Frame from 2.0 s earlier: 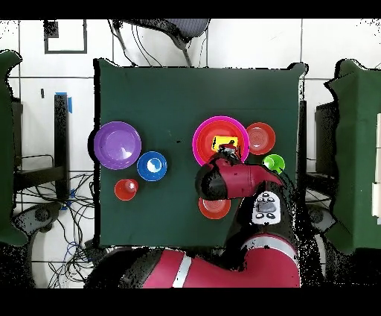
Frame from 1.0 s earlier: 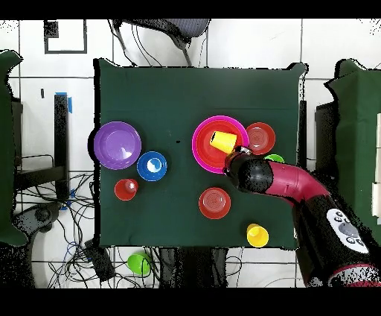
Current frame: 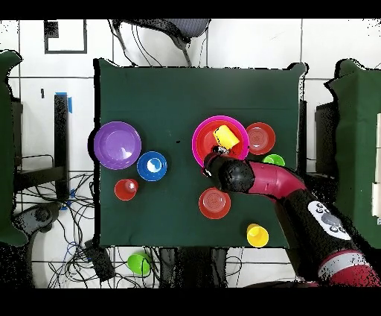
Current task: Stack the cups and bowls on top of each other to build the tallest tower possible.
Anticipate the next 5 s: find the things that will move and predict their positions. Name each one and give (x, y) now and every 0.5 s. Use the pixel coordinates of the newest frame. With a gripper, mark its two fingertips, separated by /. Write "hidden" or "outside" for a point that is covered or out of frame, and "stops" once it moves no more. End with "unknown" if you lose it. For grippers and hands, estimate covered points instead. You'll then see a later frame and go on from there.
yellow cup: (226, 138) (226, 138) (226, 138) (226, 138) (226, 138) (217, 144) (205, 148) (204, 148) (200, 147) (193, 147) (201, 142)
large pink bowl: (220, 144) (220, 144) (220, 144) (220, 144) (220, 144) (214, 151) (207, 153) (207, 153) (206, 153) (201, 149) (199, 148)
large red bowl: (220, 144) (220, 144) (220, 144) (220, 144) (220, 144) (214, 152) (206, 153) (206, 153) (205, 152) (199, 149) (199, 148)
gripper: (206, 163)/(211, 152) (205, 164)/(210, 154) (205, 164)/(210, 154) (206, 164)/(211, 153) (205, 165)/(210, 155) (208, 172)/(211, 162) (215, 172)/(218, 162) (214, 172)/(217, 162) (211, 171)/(214, 160) (202, 162)/(204, 151) (194, 153)/(195, 141)

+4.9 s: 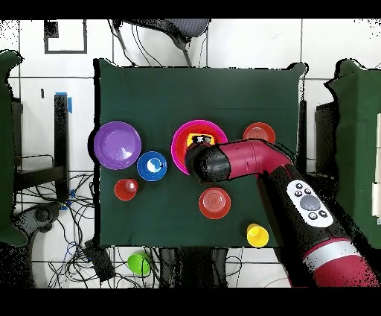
yellow cup: (201, 142) hidden hidden (195, 157) (192, 159) (193, 161) hidden hidden (192, 157) (193, 161) hidden
large pink bowl: (199, 148) (199, 148) (199, 148) (199, 150) (196, 152) (190, 155) stops
large red bowl: (199, 148) (199, 148) (199, 148) (198, 149) (196, 152) (190, 155) (189, 156) (189, 156) (190, 156) (190, 156) hidden
gripper: (196, 155)/(197, 143) (191, 151)/(192, 139) (193, 155)/(193, 143) (186, 166)/(185, 155) (182, 172)/(180, 161) (185, 176)/(183, 166) (186, 176)/(182, 166) (190, 171)/(186, 161) (194, 160)/(187, 151) (194, 147)/(186, 138) (206, 137)/(200, 128)

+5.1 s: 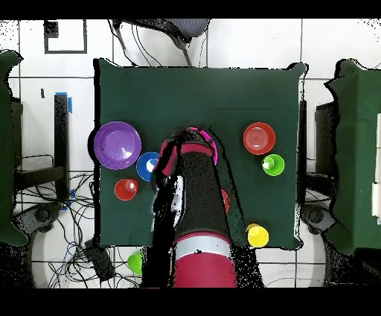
yellow cup: hidden (192, 163) (192, 163) hidden hidden hidden (182, 161) (182, 161) (182, 162) (183, 162) hidden
gripper: (213, 141)/(208, 131) (224, 163)/(224, 152) (207, 175)/(208, 164) (190, 172)/(190, 161) (186, 174)/(185, 162) (178, 174)/(176, 163) (173, 173)/(171, 162) (172, 173)/(171, 163) (172, 173)/(171, 162) (176, 172)/(175, 162) (179, 168)/(178, 158)

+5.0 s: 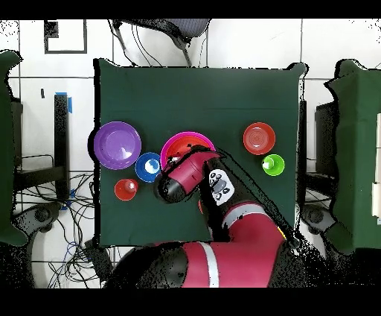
gripper: (179, 168)/(178, 158) (179, 168)/(178, 158) (178, 171)/(178, 161) (174, 176)/(175, 166) (174, 174)/(176, 163) (184, 168)/(188, 157) (192, 160)/(196, 149) (192, 157)/(197, 146) (209, 153)/(213, 141) (230, 155)/(233, 143) (226, 159)/(226, 147)

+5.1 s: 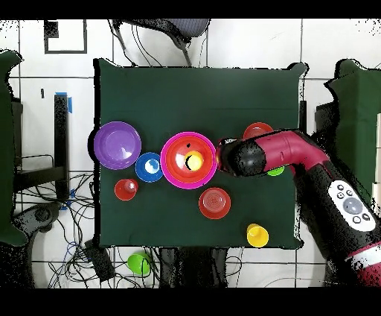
gripper: (221, 161)/(222, 149) (217, 170)/(218, 159) (222, 172)/(223, 161) (225, 172)/(225, 161) (238, 183)/(239, 172) (250, 192)/(252, 181) (238, 194)/(240, 183) (214, 186)/(216, 175) (207, 180)/(209, 169) (193, 177)/(195, 166) (192, 179)/(193, 168)

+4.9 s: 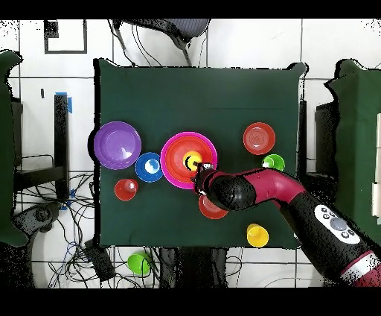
gripper: (192, 179)/(193, 168) (193, 178)/(195, 167) (205, 177)/(207, 166) (213, 176)/(216, 165) (214, 174)/(217, 163) (217, 175)/(220, 164) (221, 183)/(222, 173) (225, 188)/(224, 177) (229, 190)/(228, 180) (233, 191)/(233, 181) (233, 196)/(234, 185)

